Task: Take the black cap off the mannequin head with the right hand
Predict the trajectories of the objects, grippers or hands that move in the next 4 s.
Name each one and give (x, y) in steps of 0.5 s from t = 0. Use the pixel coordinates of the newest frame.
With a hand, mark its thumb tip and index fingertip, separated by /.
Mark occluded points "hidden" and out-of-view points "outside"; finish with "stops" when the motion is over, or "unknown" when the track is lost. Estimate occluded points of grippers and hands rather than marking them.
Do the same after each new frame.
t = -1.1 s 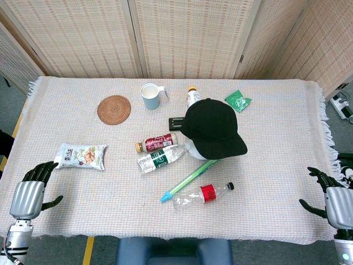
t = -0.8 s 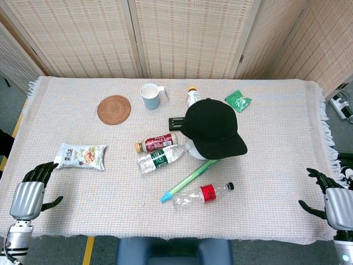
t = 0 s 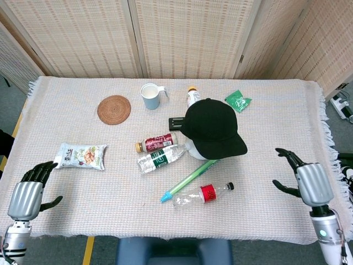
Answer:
black cap: (213, 129) (213, 129) (212, 131) (211, 120) (223, 99) (262, 103) (261, 123) (256, 128) (256, 128)
right robot hand: (273, 181)/(276, 149) (234, 162)/(234, 133) (226, 160)/(226, 142) (224, 146)/(226, 130) (236, 125)/(237, 108) (270, 128)/(272, 110) (268, 145)/(266, 131) (255, 160)/(253, 130) (277, 172)/(279, 140)

